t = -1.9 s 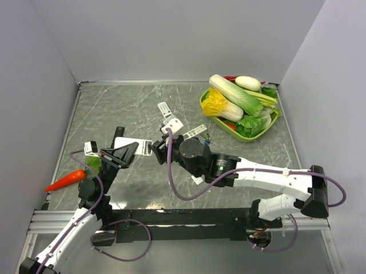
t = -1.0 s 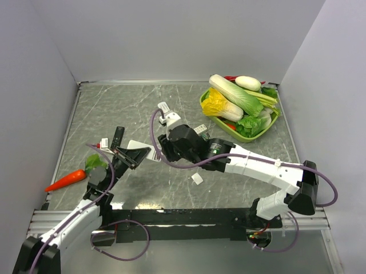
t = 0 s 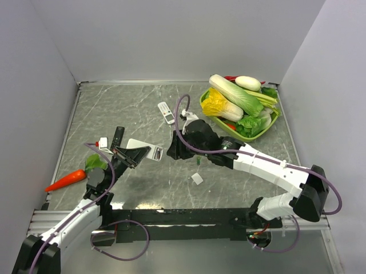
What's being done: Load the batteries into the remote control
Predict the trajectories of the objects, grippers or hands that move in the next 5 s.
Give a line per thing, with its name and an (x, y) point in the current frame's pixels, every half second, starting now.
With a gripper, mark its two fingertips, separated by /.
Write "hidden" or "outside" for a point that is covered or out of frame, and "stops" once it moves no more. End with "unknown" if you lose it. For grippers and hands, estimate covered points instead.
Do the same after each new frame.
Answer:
white remote control with open battery compartment: (145, 150) (145, 150) (146, 150) (145, 150) (145, 150) (145, 150) (146, 150) (146, 151) (166, 156) (171, 171) (173, 173)
black battery: (158, 153) (158, 154) (158, 154) (158, 153) (158, 153) (158, 153) (158, 154) (158, 155) (178, 156) (182, 167) (183, 168)
robot's left gripper: (149, 147)/(149, 146) (149, 148)/(150, 147) (150, 148)/(151, 148) (149, 147)/(150, 146) (149, 147)/(149, 147) (149, 147)/(150, 147) (150, 147)/(150, 147) (150, 148)/(151, 148) (145, 157)/(153, 153) (146, 159)/(159, 157) (156, 168)/(166, 169)
robot's right gripper: (167, 153)/(173, 152) (159, 148)/(163, 147) (163, 156)/(168, 156) (165, 156)/(169, 156) (167, 151)/(172, 152) (163, 151)/(169, 152) (161, 152)/(166, 153) (162, 153)/(162, 153) (181, 153)/(181, 153) (186, 167)/(186, 167) (185, 164)/(185, 164)

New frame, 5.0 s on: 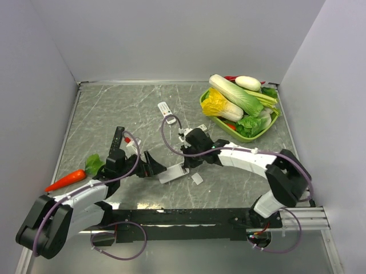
white remote control with open battery compartment: (173, 173) (172, 171) (170, 170) (168, 170) (168, 166) (171, 162) hidden (162, 166) (159, 167) (155, 170) (154, 174)
black battery: (184, 168) (182, 165) (179, 164) (176, 164) hidden hidden hidden (183, 165) stops
robot's left gripper: (156, 168)/(166, 168) (166, 168)/(173, 170) (172, 170)/(174, 171) (169, 170)/(171, 171) (164, 167)/(167, 167) (170, 167)/(173, 168) (168, 171)/(171, 172) (165, 170)/(169, 171) (155, 167)/(158, 167) (154, 173)/(157, 173) (155, 174)/(156, 173)
robot's right gripper: (186, 165)/(186, 165) (182, 159)/(182, 159) (182, 159)/(182, 159) (183, 161)/(190, 155) (180, 163)/(189, 160) (181, 166)/(189, 166) (181, 164)/(189, 164) (184, 163)/(192, 164) (187, 157)/(196, 158) (187, 159)/(194, 154) (187, 166)/(190, 159)

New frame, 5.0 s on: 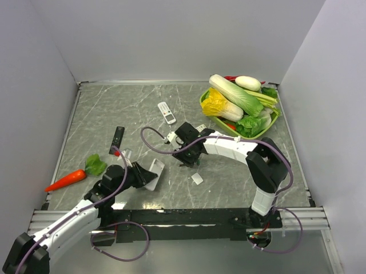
white remote control with open battery compartment: (154, 174) (155, 172) (156, 170) (158, 169) (160, 164) (161, 164) (161, 165) (161, 166) (161, 166) stops
robot's left gripper: (154, 175)/(156, 174) (157, 171)/(159, 170) (157, 170)/(158, 170) (158, 169)/(159, 168) (162, 164)/(162, 163) (162, 164)/(162, 163) (163, 165)/(163, 164) (163, 165)/(163, 165) (164, 166)/(164, 165) stops
robot's right gripper: (187, 166)/(191, 159) (186, 169)/(189, 162) (185, 167)/(186, 164) (188, 166)/(188, 166) (179, 152)/(179, 152) (175, 154)/(175, 154) (173, 155)/(173, 155) stops

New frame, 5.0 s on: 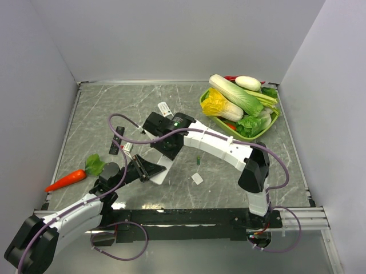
robot's right gripper: (172, 158)/(174, 154) (175, 159)/(179, 154) (174, 158)/(177, 155) (173, 156)/(175, 154) (173, 158)/(175, 155) (173, 158)/(175, 155) (174, 158)/(175, 157) (174, 156)/(174, 156) (172, 156)/(172, 156) (168, 155)/(169, 154) (178, 145)/(189, 137)

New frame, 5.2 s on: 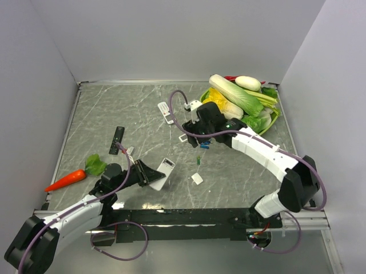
black battery: (169, 163) (170, 164) (170, 165) (170, 167) (170, 167) (171, 166) (171, 162) (171, 157) (169, 155) hidden hidden
robot's right gripper: (189, 141)/(200, 134) (193, 148)/(200, 140) (191, 147)/(197, 139) (191, 143)/(196, 135) (191, 145)/(194, 140) (193, 144)/(193, 143) (189, 145)/(189, 145) (170, 146)/(171, 146) (167, 154)/(168, 154) stops

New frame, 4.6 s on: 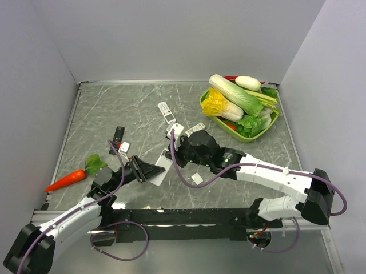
robot's right gripper: (166, 154)/(166, 154) (167, 157)/(167, 157) (166, 159)/(167, 157) (167, 160)/(170, 156) (162, 151)/(163, 148) (160, 153)/(161, 152) (161, 153)/(161, 153) (162, 154)/(162, 154) (163, 157)/(163, 157) (172, 155)/(177, 147) (173, 159)/(177, 151)

